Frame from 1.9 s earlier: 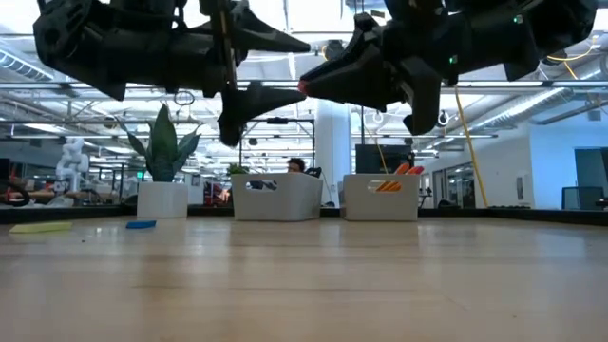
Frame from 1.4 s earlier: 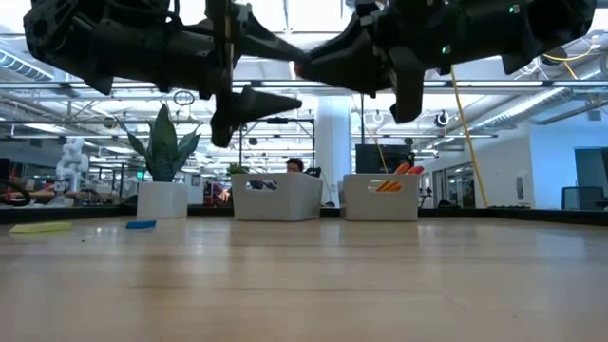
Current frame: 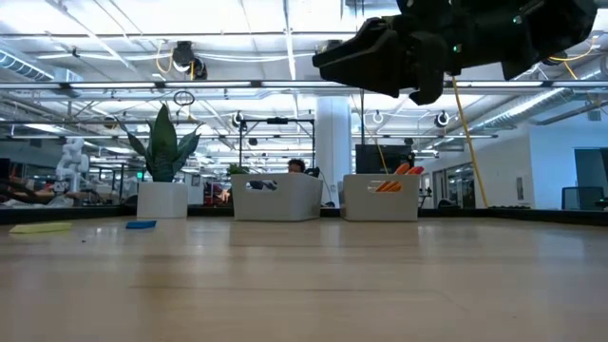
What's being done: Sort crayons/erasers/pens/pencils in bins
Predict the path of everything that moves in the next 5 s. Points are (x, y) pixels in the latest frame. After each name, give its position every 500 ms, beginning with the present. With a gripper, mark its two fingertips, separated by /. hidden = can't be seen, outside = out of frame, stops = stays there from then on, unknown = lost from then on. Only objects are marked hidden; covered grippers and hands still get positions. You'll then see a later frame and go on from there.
yellow eraser: (41, 227) (41, 227) (41, 227) (41, 227) (39, 227) (35, 227) (36, 214) (44, 165) hidden hidden hidden
robot's left gripper: outside outside outside (47, 173)/(72, 172) (36, 226)/(72, 227) (25, 231)/(40, 233) (30, 230)/(38, 232) outside outside outside (154, 85)/(178, 68)
robot's right gripper: (320, 72)/(316, 63) (324, 85)/(317, 74) (326, 101)/(320, 86) (345, 119)/(338, 107) (346, 118)/(339, 108) (345, 121)/(339, 111) (344, 120)/(340, 112) (344, 123)/(341, 113) (344, 124)/(341, 111) (353, 105)/(351, 93) (354, 103)/(352, 92)

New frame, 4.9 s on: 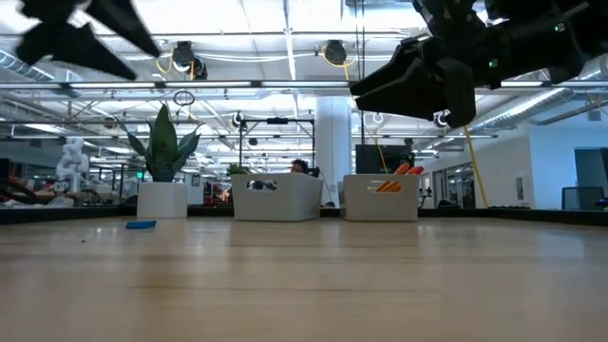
blue eraser: (141, 224) (141, 224) (141, 224) (135, 224) (157, 225) stops
robot's left gripper: (137, 80)/(159, 59) (144, 194)/(179, 193) (119, 226)/(157, 226) (138, 226)/(149, 226) (132, 152)/(136, 152) (161, 148)/(170, 145) (164, 209)/(161, 215) (160, 213)/(157, 217) (185, 182)/(182, 183) (170, 205)/(165, 210) (164, 222)/(160, 227)
robot's right gripper: (354, 102)/(352, 91) (355, 105)/(353, 96) (356, 108)/(354, 99) (356, 109)/(354, 100) (365, 98)/(362, 90) (372, 107)/(367, 97) (377, 103)/(368, 91) (369, 82)/(364, 78) (367, 80)/(363, 78) (356, 76)/(353, 77) (355, 74)/(352, 75)

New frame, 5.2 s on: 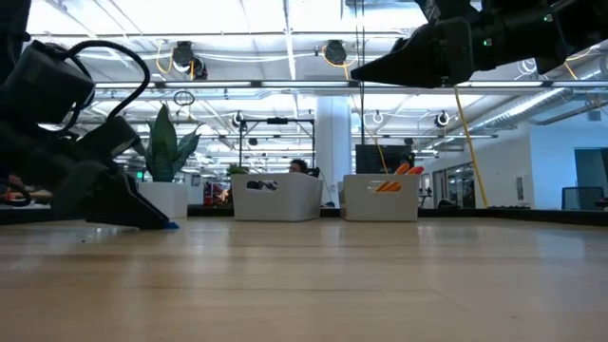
blue eraser: (157, 225) (160, 225) (174, 206) hidden hidden hidden hidden hidden hidden hidden hidden
robot's left gripper: (165, 228)/(162, 233) (164, 245)/(164, 247) (189, 212)/(187, 210) outside outside outside (25, 129)/(14, 120) outside outside outside (135, 202)/(135, 202)
robot's right gripper: (355, 74)/(353, 75) (360, 80)/(356, 82) (362, 83)/(357, 86) (353, 97)/(352, 96) (360, 113)/(357, 110) (370, 121)/(362, 116) (371, 123)/(364, 120) (368, 129)/(363, 124) (376, 146)/(369, 138) (381, 153)/(373, 144) (392, 157)/(379, 148)

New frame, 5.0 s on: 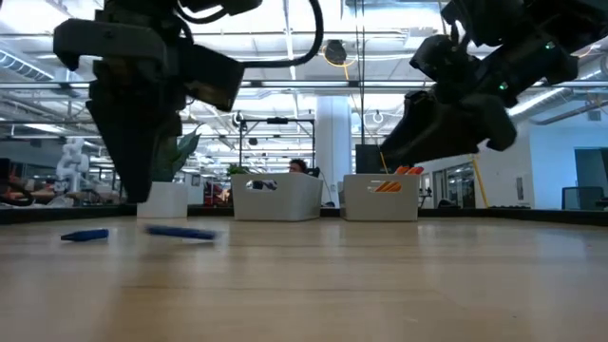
blue crayon: (181, 233) (219, 236) (221, 236) (252, 185) (298, 109) hidden hidden hidden hidden hidden hidden
blue crayon: (85, 235) (100, 237) (97, 237) stops
robot's left gripper: (135, 202)/(135, 202) (239, 194)/(237, 195) (245, 237)/(245, 240) (251, 246)/(251, 246) (334, 30)/(336, 27) outside outside outside (167, 104)/(161, 74) (116, 203)/(111, 199) (105, 236)/(114, 242)
robot's right gripper: (392, 157)/(379, 148) (408, 157)/(389, 150) (424, 148)/(398, 145) (410, 119)/(388, 122) (357, 54)/(351, 79) outside/(334, 11) outside (364, 23)/(364, 25) outside outside outside

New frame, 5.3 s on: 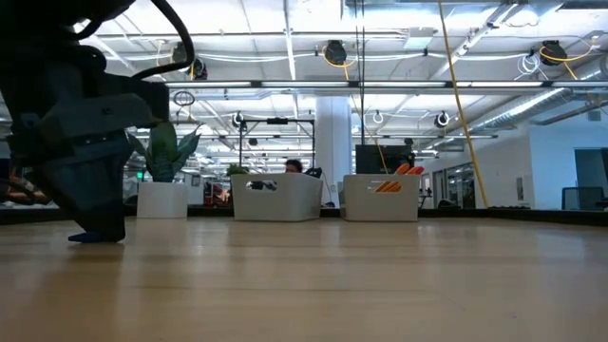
blue crayon: (93, 236) (123, 197) (171, 139) hidden hidden hidden hidden hidden hidden hidden hidden
robot's left gripper: (97, 253)/(111, 258) (92, 257)/(93, 257) (277, 31)/(279, 27) outside outside outside outside (172, 40)/outside outside outside outside
robot's right gripper: outside outside outside/(415, 11) outside outside/(350, 14) outside outside outside outside outside (466, 47)/(419, 61)

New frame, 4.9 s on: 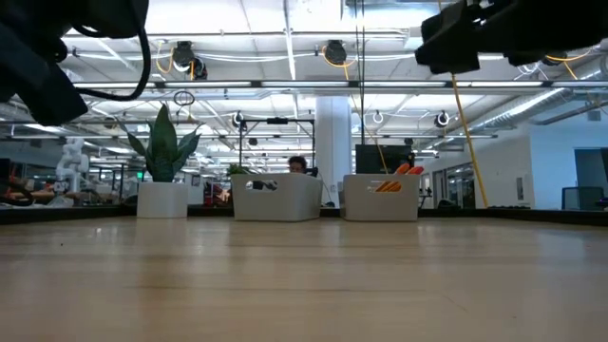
blue crayon: hidden hidden hidden hidden hidden (189, 215) (252, 228) (288, 234) hidden hidden hidden
robot's left gripper: outside outside outside outside outside (234, 188)/(234, 188) (284, 200)/(286, 200) (298, 243)/(307, 252) (305, 270)/(308, 273) (349, 154)/(351, 153) outside
robot's right gripper: (471, 33)/(425, 50) (463, 100)/(415, 110) (459, 96)/(415, 106) (443, 80)/(403, 92) (441, 103)/(417, 107) (434, 105)/(415, 111) (453, 105)/(428, 117) (452, 109)/(426, 123) (455, 106)/(430, 121) (436, 74)/(415, 93) outside/(397, 2)

